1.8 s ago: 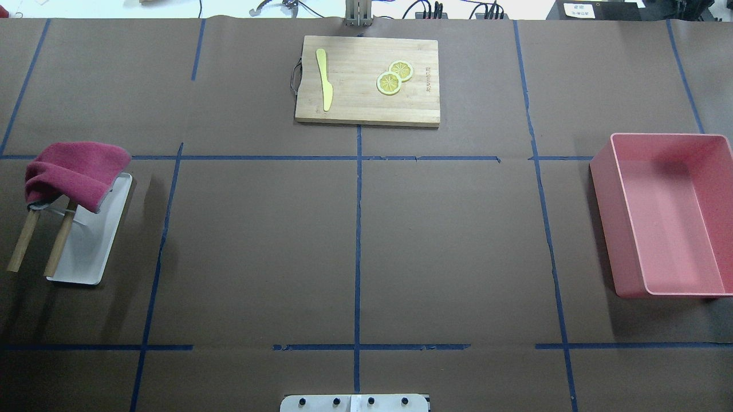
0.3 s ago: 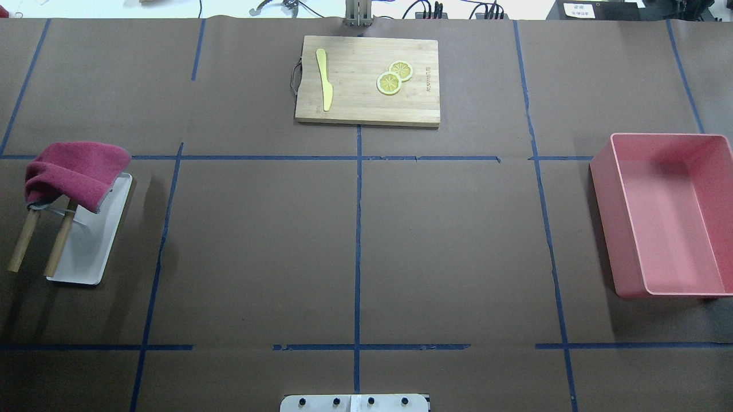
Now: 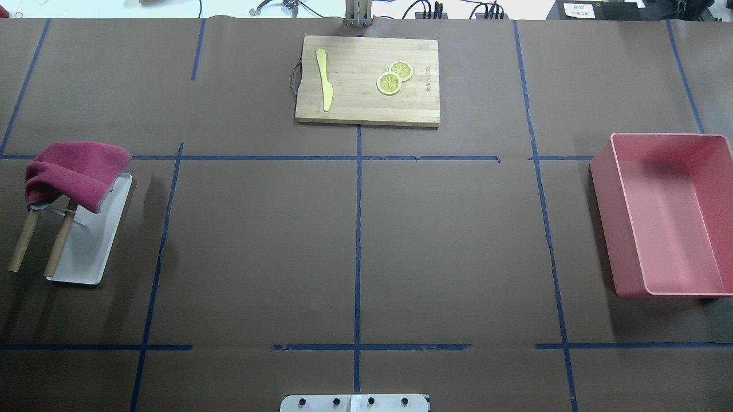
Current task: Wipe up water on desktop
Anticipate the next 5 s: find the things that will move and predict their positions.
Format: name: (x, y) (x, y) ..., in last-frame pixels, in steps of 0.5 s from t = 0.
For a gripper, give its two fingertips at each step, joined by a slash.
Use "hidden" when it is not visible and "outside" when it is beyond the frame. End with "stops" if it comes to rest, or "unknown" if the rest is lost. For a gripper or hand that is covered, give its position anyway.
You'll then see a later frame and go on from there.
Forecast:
pink and grey cloth: (77, 174) (77, 174) (77, 174) (77, 174) (77, 174) (77, 174) (77, 174) (76, 174) (64, 169) (52, 164) (31, 126)
robot's left gripper: outside outside outside/(38, 153) (6, 158)/(52, 166) (12, 164)/(56, 172) (17, 167)/(59, 174) (24, 170)/(57, 175) (35, 173)/(50, 175) (41, 174)/(42, 174) (19, 156)/(20, 156) outside

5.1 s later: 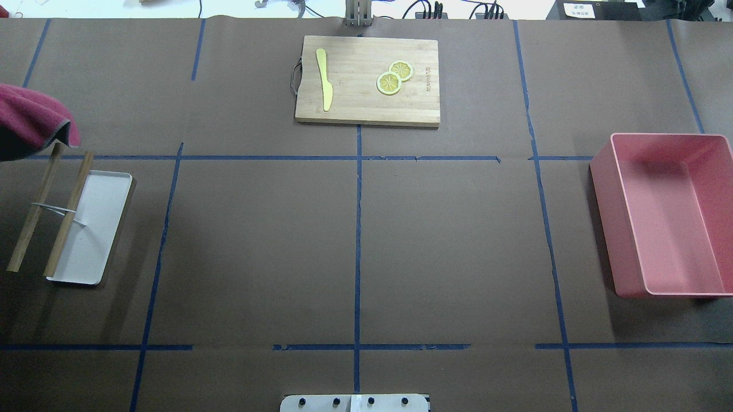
pink and grey cloth: (27, 120) (66, 98) (129, 91) (178, 107) (242, 127) (277, 130) (299, 150) (319, 182) (330, 191) (334, 193) (339, 201)
robot's left gripper: outside (33, 65)/(34, 64) (100, 57)/(102, 56) (150, 75)/(151, 75) (222, 102)/(223, 101) (260, 102)/(261, 101) (295, 123)/(296, 122) (312, 164)/(313, 163) (318, 169)/(319, 168) (324, 169)/(325, 168) (331, 184)/(332, 183)
robot's right gripper: outside outside (639, 91)/(674, 86) (600, 91)/(636, 84) (565, 93)/(600, 83) (455, 106)/(496, 96) (371, 150)/(414, 132) (358, 172)/(398, 145) (352, 204)/(387, 169) (346, 225)/(379, 188) (345, 224)/(378, 188)

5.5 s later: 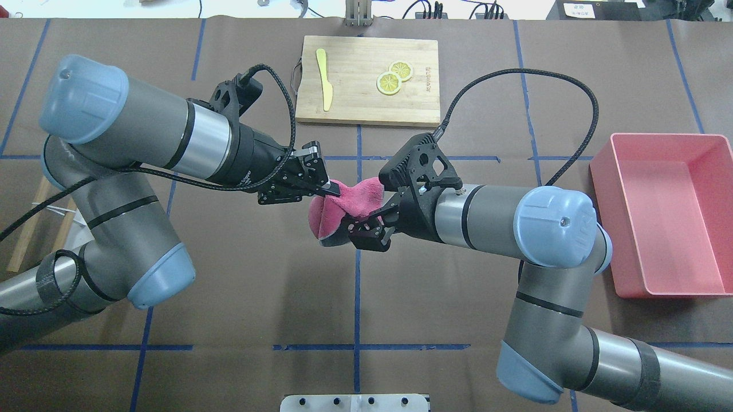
pink and grey cloth: (344, 211) (340, 211) (339, 211) (342, 212) (346, 219) (363, 229) (409, 220) (431, 242) (452, 251) (460, 242) (468, 234)
robot's left gripper: (335, 192)/(337, 192) (336, 193)/(337, 192) (335, 193)/(336, 193) (334, 194)/(337, 192) (320, 200)/(347, 182) (304, 193)/(342, 166) (259, 161)/(297, 132) (169, 110)/(207, 83) (58, 75)/(105, 61) outside/(9, 68) outside
robot's right gripper: (345, 223)/(378, 187) (345, 221)/(369, 196) (354, 210)/(355, 208) (353, 210)/(355, 209) (353, 210)/(355, 209) (370, 210)/(371, 208) (419, 198)/(420, 197) (452, 224)/(454, 223) (479, 245)/(481, 245) (461, 273)/(463, 273) (477, 233)/(479, 233)

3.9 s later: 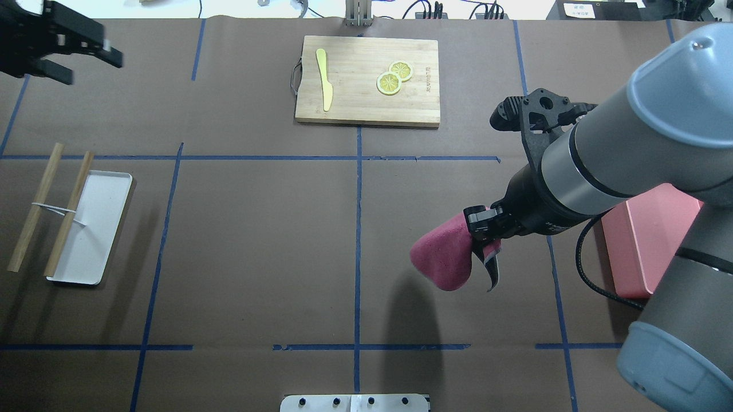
pink and grey cloth: (451, 252) (459, 243) (467, 235) (475, 226) (488, 205) (479, 203) (466, 233) (456, 280) (455, 284) (460, 274) (488, 217)
robot's left gripper: (74, 78)/(120, 63) outside/(15, 65) outside outside outside outside outside outside outside outside outside
robot's right gripper: (478, 240)/(481, 240) (462, 274)/(465, 275) (473, 238)/(475, 239) (500, 202)/(502, 203) (512, 178)/(514, 178) (490, 170)/(492, 170) (455, 215)/(456, 216) (433, 281)/(435, 282) (436, 292)/(438, 293) (469, 243)/(471, 244) (512, 193)/(513, 194)

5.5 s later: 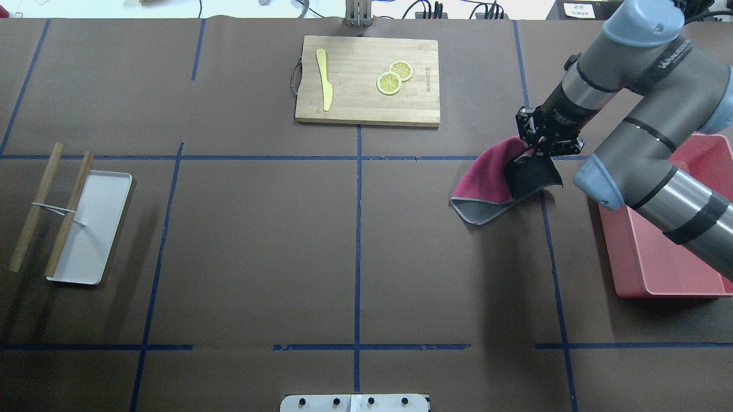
pink and grey cloth: (503, 181) (583, 153) (663, 125) (703, 147) (696, 174) (678, 184) (669, 194) (660, 205) stops
robot's right gripper: (525, 159)/(526, 160) (557, 120)/(559, 122) (696, 95)/(699, 96) outside outside outside outside outside outside outside outside

